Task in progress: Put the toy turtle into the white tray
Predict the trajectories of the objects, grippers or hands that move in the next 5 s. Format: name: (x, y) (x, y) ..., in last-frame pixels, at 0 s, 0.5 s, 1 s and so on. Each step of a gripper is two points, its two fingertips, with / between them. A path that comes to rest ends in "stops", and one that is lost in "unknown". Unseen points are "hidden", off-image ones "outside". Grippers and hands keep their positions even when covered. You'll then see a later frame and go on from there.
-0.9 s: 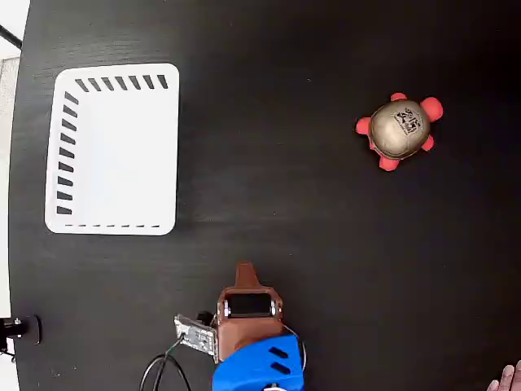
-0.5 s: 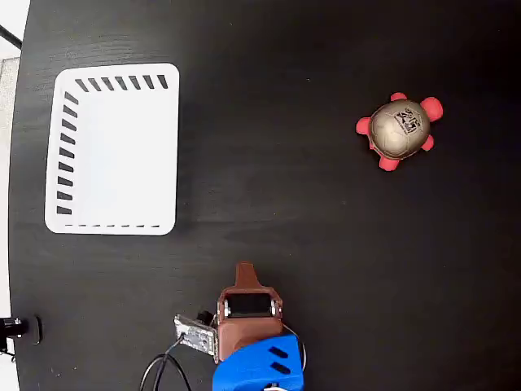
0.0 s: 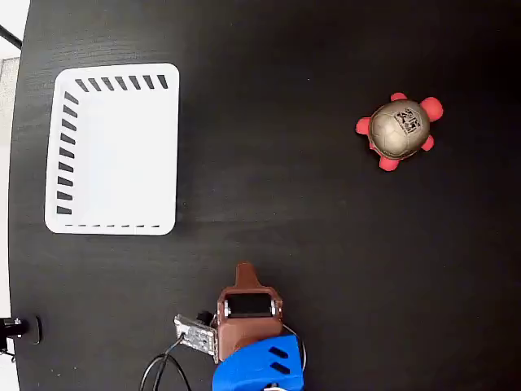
brown robot gripper: (245, 262)/(245, 267) (252, 245)/(252, 251) (258, 228)/(258, 234) (336, 166)/(336, 173) (389, 136)/(391, 147) (408, 116)/(415, 148) (393, 95)/(412, 153) (389, 94)/(410, 154) (396, 99)/(414, 156) (399, 103)/(414, 156) (394, 102)/(406, 153)

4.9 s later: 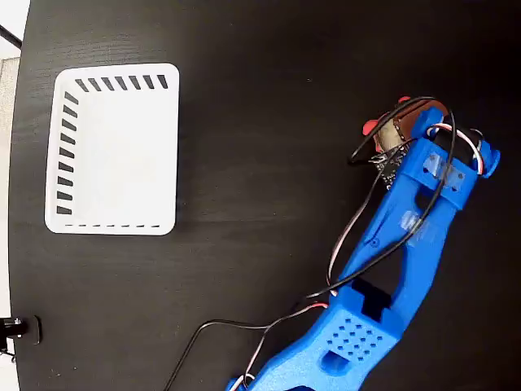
red toy turtle with gold shell: (405, 133) (352, 106) (299, 80) (126, 135) (100, 146) (113, 147) (116, 148) (122, 144) stops
brown robot gripper: (401, 106)/(414, 156) (347, 79)/(356, 133) (292, 52)/(299, 111) (112, 106)/(133, 161) (84, 119)/(111, 173) (98, 119)/(122, 173) (93, 110)/(123, 174) (89, 111)/(120, 176) (104, 118)/(126, 170) (199, 120)/(202, 147) (240, 206)/(241, 215)

